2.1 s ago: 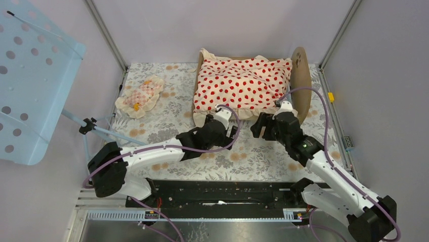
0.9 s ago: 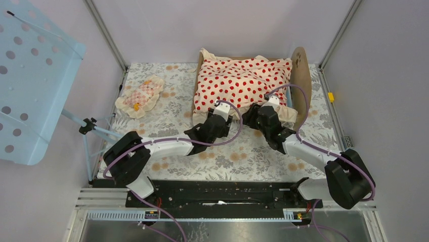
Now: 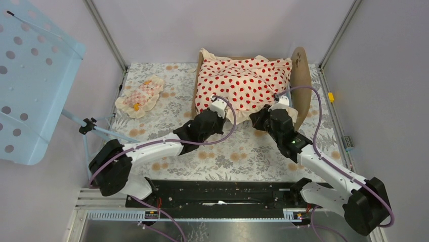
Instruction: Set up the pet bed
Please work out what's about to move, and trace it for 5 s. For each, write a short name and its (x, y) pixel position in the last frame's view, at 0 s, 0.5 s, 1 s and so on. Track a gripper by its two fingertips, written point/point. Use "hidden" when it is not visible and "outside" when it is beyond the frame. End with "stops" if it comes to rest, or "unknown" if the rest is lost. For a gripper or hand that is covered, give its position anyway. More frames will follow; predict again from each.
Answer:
wooden pet bed frame: (251, 91) (251, 91) (251, 91) (251, 91) (251, 91) (250, 91) (248, 95) (244, 108) (239, 116) stops
red-dotted ruffled cushion: (243, 88) (244, 91) (244, 93) (244, 93) (244, 93) (243, 93) (241, 99) (236, 115) (232, 124) stops
robot's left gripper: (225, 119)/(226, 119) (218, 128)/(223, 131) (195, 108)/(213, 115) (178, 97)/(196, 99) (177, 99)/(195, 101) (171, 95)/(189, 97) (170, 99)/(188, 102) (168, 101)/(186, 104) (172, 88)/(190, 93) (189, 88)/(201, 96) (202, 95)/(207, 100)
robot's right gripper: (251, 115)/(251, 115) (248, 129)/(256, 131) (265, 110)/(282, 112) (291, 95)/(311, 101) (301, 91)/(321, 97) (297, 87)/(311, 90) (303, 88)/(305, 88) (293, 93)/(295, 92) (286, 75)/(300, 72) (297, 68)/(317, 66) (290, 78)/(305, 77)

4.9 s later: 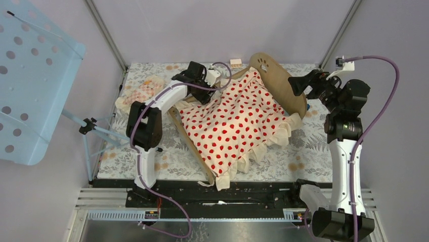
wooden pet bed frame: (239, 116) (234, 110) (225, 103) (219, 100) (222, 102) (225, 103) (225, 103) (225, 103) (226, 104) (229, 107) (232, 109)
red-dotted ruffled cushion: (235, 124) (231, 116) (227, 107) (223, 103) (226, 102) (230, 102) (230, 102) (230, 102) (231, 103) (233, 104) (235, 105)
robot's left gripper: (202, 95)/(209, 102) (199, 97)/(201, 98) (185, 100)/(187, 100) (181, 109)/(184, 107) (196, 126)/(198, 123) (195, 124)/(204, 113) (178, 115)/(190, 106) (175, 118)/(188, 110) (169, 115)/(185, 110) (167, 114)/(185, 113) (171, 110)/(191, 113)
robot's right gripper: (290, 78)/(305, 77) (289, 79)/(301, 79) (288, 81)/(300, 83) (291, 86)/(301, 92) (293, 92)/(303, 100) (283, 106)/(294, 115) (259, 130)/(270, 138) (259, 129)/(266, 134) (281, 127)/(281, 127) (284, 111)/(285, 111) (281, 84)/(295, 82)

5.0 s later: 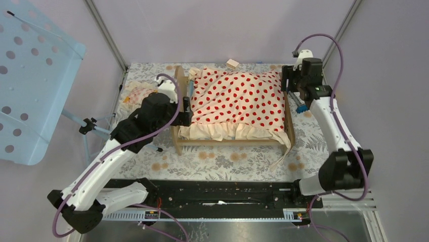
robot's left gripper: (173, 110)/(192, 113) (194, 110)/(211, 116) (187, 114)/(207, 121) (191, 129)/(199, 132) (199, 122)/(199, 122) (199, 125)/(199, 125) (203, 122)/(204, 122) (208, 114)/(209, 114) (210, 112)/(210, 112) stops
robot's right gripper: (282, 83)/(297, 82) (275, 96)/(288, 98) (260, 127)/(277, 127) (266, 130)/(274, 130) (273, 124)/(273, 124) (275, 124)/(277, 124) (267, 122)/(281, 123) (237, 127)/(245, 121) (204, 141)/(208, 136) (201, 130)/(205, 128) (197, 125)/(201, 124)

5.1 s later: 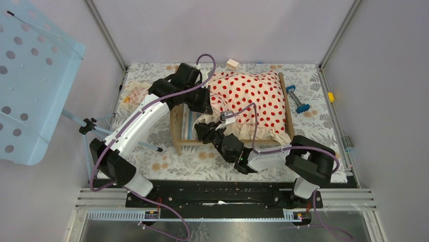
robot's left gripper: (212, 112)/(212, 112) (212, 113)/(213, 113) (200, 106)/(216, 108) (196, 122)/(208, 125) (202, 125)/(215, 130) (200, 123)/(212, 127) (206, 127)/(207, 127) (196, 115)/(196, 115) (184, 106)/(184, 106) (181, 108)/(182, 108) (181, 118)/(185, 120)
robot's right gripper: (195, 124)/(199, 123) (196, 123)/(196, 123) (213, 109)/(213, 109) (213, 110)/(213, 110) (210, 108)/(210, 108) (210, 109)/(210, 109) (211, 109)/(211, 109) (210, 110)/(210, 110) (205, 119)/(205, 119) (206, 124)/(206, 124) (203, 130)/(203, 130)

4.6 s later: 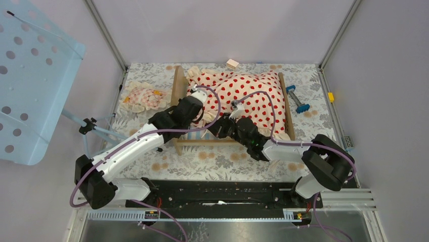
robot's left gripper: (181, 114)/(181, 114) (180, 118)/(187, 121) (174, 119)/(188, 124) (162, 107)/(178, 108) (160, 108)/(174, 108) (165, 112)/(175, 112) (166, 112)/(176, 112) (167, 113)/(177, 113) stops
robot's right gripper: (206, 125)/(206, 125) (201, 133)/(201, 133) (199, 133)/(199, 133) (196, 130)/(196, 130) (187, 130)/(187, 130) (183, 142)/(183, 142) (173, 143)/(174, 143) (174, 149)/(176, 148) (171, 152)/(175, 152) (172, 161)/(178, 159) (186, 160)/(195, 157)

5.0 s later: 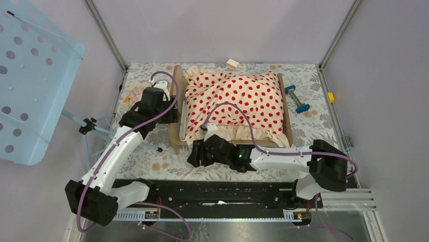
wooden pet bed frame: (230, 109) (230, 109) (230, 109) (230, 109) (230, 109) (230, 109) (230, 109) (233, 109) (235, 107) (238, 105) (239, 104)
red-dotted ruffled cushion: (235, 107) (235, 107) (235, 107) (235, 107) (235, 106) (235, 106) (235, 107) (237, 108) (240, 106) (242, 103) (243, 102)
robot's left gripper: (168, 115)/(179, 115) (169, 116)/(180, 115) (171, 115)/(181, 114) (170, 116)/(180, 115) (168, 115)/(178, 114) (167, 116)/(178, 115) (165, 116)/(180, 115) (173, 128)/(182, 128) (182, 126)/(186, 126) (180, 115)/(186, 115) (179, 113)/(186, 114)
robot's right gripper: (188, 160)/(197, 157) (207, 155)/(215, 150) (193, 142)/(197, 138) (190, 134)/(194, 130) (183, 134)/(187, 131) (182, 137)/(186, 134) (184, 132)/(193, 125) (209, 151)/(217, 143) (215, 164)/(222, 155) (213, 161)/(219, 154) (200, 152)/(205, 148)

